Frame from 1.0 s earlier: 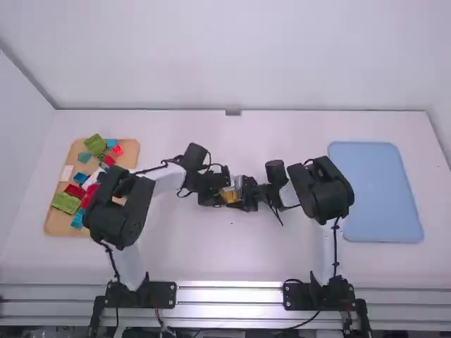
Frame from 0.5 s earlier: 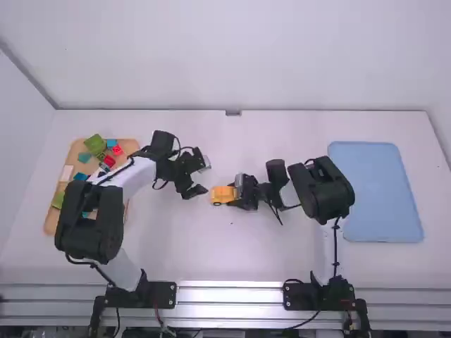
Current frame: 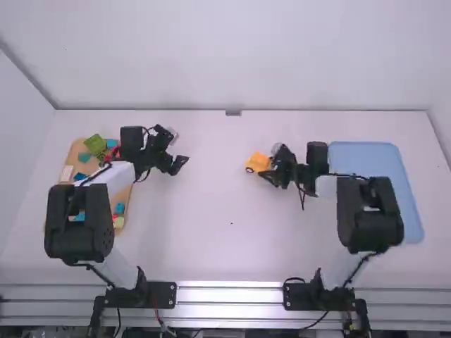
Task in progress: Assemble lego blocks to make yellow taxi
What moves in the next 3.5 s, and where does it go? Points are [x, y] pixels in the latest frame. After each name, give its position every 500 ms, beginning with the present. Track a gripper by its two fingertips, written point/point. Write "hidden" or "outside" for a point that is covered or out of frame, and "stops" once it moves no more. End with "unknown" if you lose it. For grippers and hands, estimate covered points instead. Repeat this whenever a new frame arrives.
yellow lego taxi: [259, 164] [354, 156] [360, 175] [366, 194] hidden [367, 198] stops
robot's left gripper: [169, 143]/[188, 158] [154, 142]/[179, 147] [153, 145]/[178, 147] [151, 150]/[177, 153] [148, 128]/[179, 135] [133, 137]/[158, 138] [138, 166]/[152, 167] [147, 193]/[150, 193]
robot's right gripper: [258, 172]/[265, 161] [349, 161]/[366, 161] [362, 187]/[383, 195] [355, 181]/[384, 189] [343, 157]/[378, 159] [326, 166]/[352, 168] [313, 194]/[325, 194] [318, 197]/[321, 197]

